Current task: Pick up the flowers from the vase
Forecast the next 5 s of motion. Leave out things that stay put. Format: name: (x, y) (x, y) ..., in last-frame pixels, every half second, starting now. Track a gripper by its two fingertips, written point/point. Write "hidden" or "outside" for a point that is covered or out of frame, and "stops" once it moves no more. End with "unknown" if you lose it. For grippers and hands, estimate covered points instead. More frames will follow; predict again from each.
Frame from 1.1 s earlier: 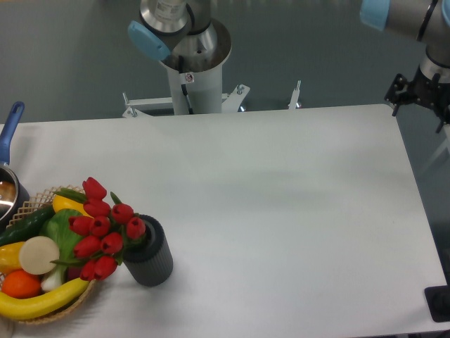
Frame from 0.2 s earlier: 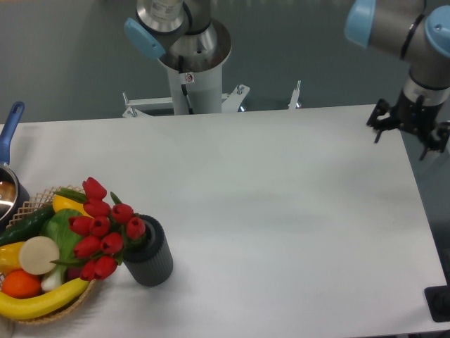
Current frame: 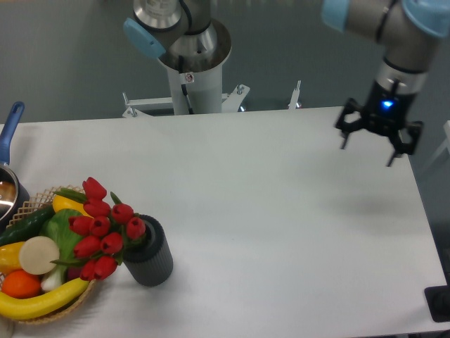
red tulip bouquet: (105, 232) (105, 232) (105, 232) (105, 232) (105, 232) (106, 234) (107, 237) (117, 232) (123, 218) (164, 202) (220, 186)
dark grey ribbed vase: (147, 251) (147, 251) (147, 251) (147, 251) (147, 251) (144, 245) (140, 237) (146, 232) stops
gripper: (396, 165)/(353, 150) (304, 169)/(263, 146) (231, 214)/(198, 182) (196, 243)/(169, 208) (145, 245)/(123, 206) (129, 242)/(113, 213) (123, 231)/(122, 230) (131, 223)/(130, 221) (130, 213)/(128, 212) (159, 194)/(157, 193) (197, 181)/(195, 180)

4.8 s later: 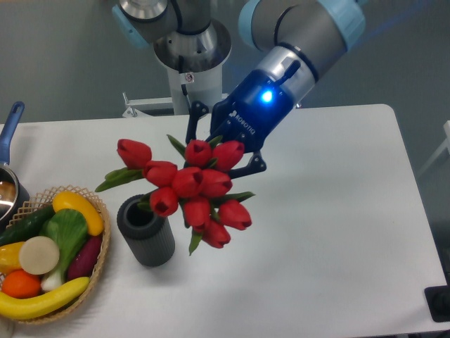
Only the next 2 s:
red tulip bouquet: (188, 189) (259, 181) (324, 203) (352, 207) (379, 211)
gripper: (187, 185)/(185, 184) (239, 185)/(237, 183) (312, 202)/(312, 202) (365, 197)/(365, 197) (371, 193)/(368, 193)

